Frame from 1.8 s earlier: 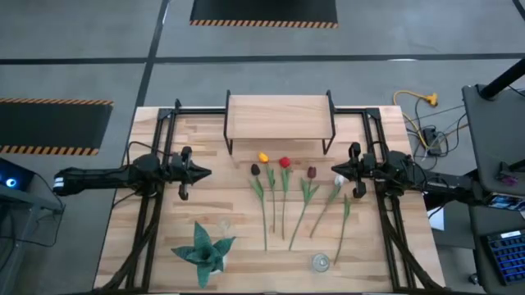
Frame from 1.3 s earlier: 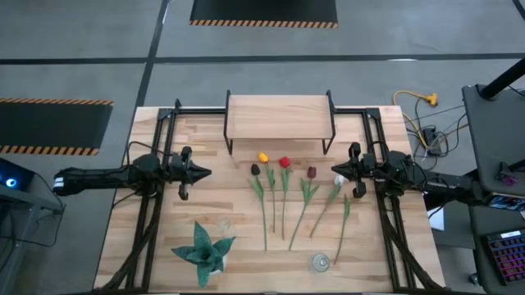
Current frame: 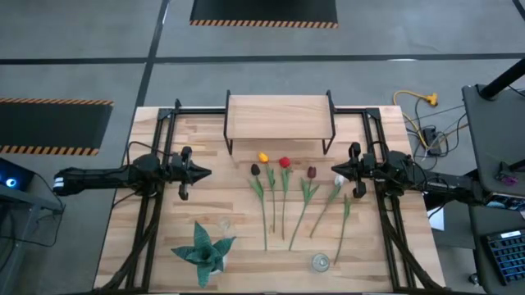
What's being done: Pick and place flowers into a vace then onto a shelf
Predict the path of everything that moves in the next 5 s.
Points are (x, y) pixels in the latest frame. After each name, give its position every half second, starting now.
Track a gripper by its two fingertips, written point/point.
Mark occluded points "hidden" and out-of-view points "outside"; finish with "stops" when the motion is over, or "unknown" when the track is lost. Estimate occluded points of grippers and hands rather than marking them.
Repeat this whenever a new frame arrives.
robot's right gripper: (331, 168)/(331, 168) (331, 168)/(331, 168) (338, 161)/(338, 161) (337, 148)/(336, 148) (332, 152)/(333, 152) (333, 166)/(342, 166) (336, 204)/(347, 203) (346, 213)/(357, 213) (337, 218)/(348, 218) stops

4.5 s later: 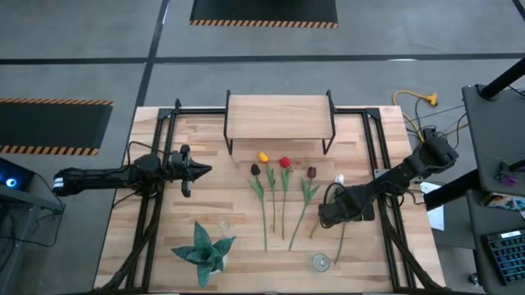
pink tulip: (345, 223) (345, 222) (345, 221) (346, 215) (341, 198) (334, 171) (333, 162) (332, 202) (331, 225) (326, 233) (320, 241)
robot's right gripper: (338, 218)/(348, 218) (340, 218)/(351, 218) (343, 219)/(347, 219) (352, 218)/(353, 218) (341, 199)/(341, 199) (329, 166)/(329, 166) (328, 165)/(328, 165) (327, 205)/(327, 205) (325, 232)/(325, 232) (320, 239)/(320, 239) (316, 246)/(316, 246)

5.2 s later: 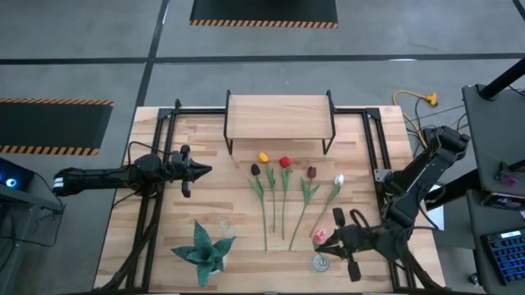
pink tulip: (318, 244) (318, 250) (318, 255) stops
white tulip: (327, 204) (327, 204) (327, 204) (327, 204) (327, 204) (327, 204) (327, 204) (327, 204) (330, 207) (341, 208) (348, 210)
robot's right gripper: (314, 249)/(314, 249) (314, 252)/(313, 245) (329, 264)/(325, 253) (336, 233)/(335, 226) (334, 195)/(338, 194) (332, 199)/(344, 199) (332, 197)/(345, 197) (327, 199)/(338, 200) (334, 201)/(342, 201) (339, 203)/(339, 203) (344, 198)/(344, 198)

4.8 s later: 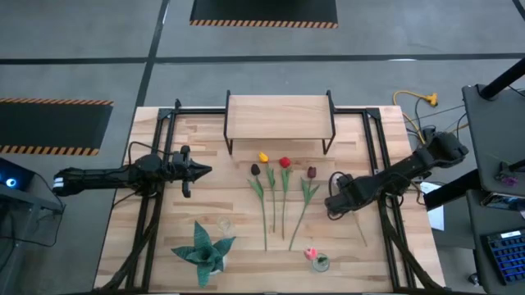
white tulip: (351, 209) (345, 212) (338, 214) (332, 226) (325, 244) (322, 251) (321, 251) (319, 254) stops
robot's right gripper: (349, 202)/(349, 202) (336, 189)/(337, 189) (332, 201)/(332, 201) (328, 237)/(328, 237) (320, 252)/(320, 252) (316, 255)/(316, 255) (318, 253)/(317, 251) (324, 261)/(318, 249) (337, 240)/(330, 226) (335, 184)/(337, 177) (319, 191)/(324, 188)

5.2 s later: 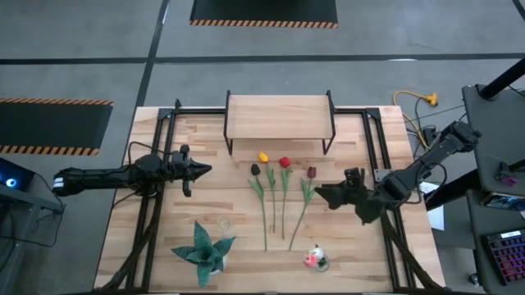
maroon tulip: (305, 206) (305, 206) (305, 206) (305, 206) (305, 206) (314, 206) (321, 206) (322, 206) (324, 206) (327, 200) (327, 184)
robot's right gripper: (314, 188)/(321, 186) (312, 188)/(323, 188) (305, 193)/(317, 193) (302, 196)/(313, 196) (306, 198)/(313, 197) (314, 200)/(315, 199) (324, 198)/(330, 196) (319, 201)/(329, 199) (323, 203)/(330, 201) (327, 200)/(328, 200) (324, 180)/(324, 180)

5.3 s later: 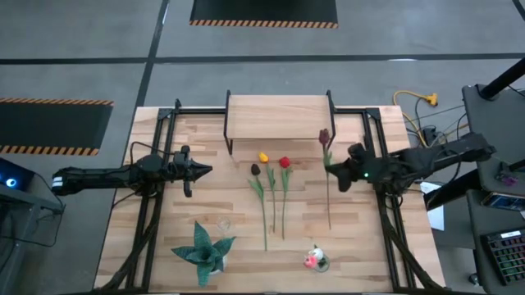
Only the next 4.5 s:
maroon tulip: (327, 175) (336, 177) (340, 207) (334, 224) (328, 241) (325, 251) (326, 251) (325, 248) (324, 244) (324, 242)
robot's right gripper: (325, 168)/(326, 168) (333, 174)/(333, 174) (337, 210)/(337, 210) (331, 235)/(331, 235) (322, 249)/(322, 249) (323, 256)/(321, 253) (333, 256)/(325, 244) (358, 239)/(347, 227) (358, 199)/(352, 186) (343, 179)/(342, 174)

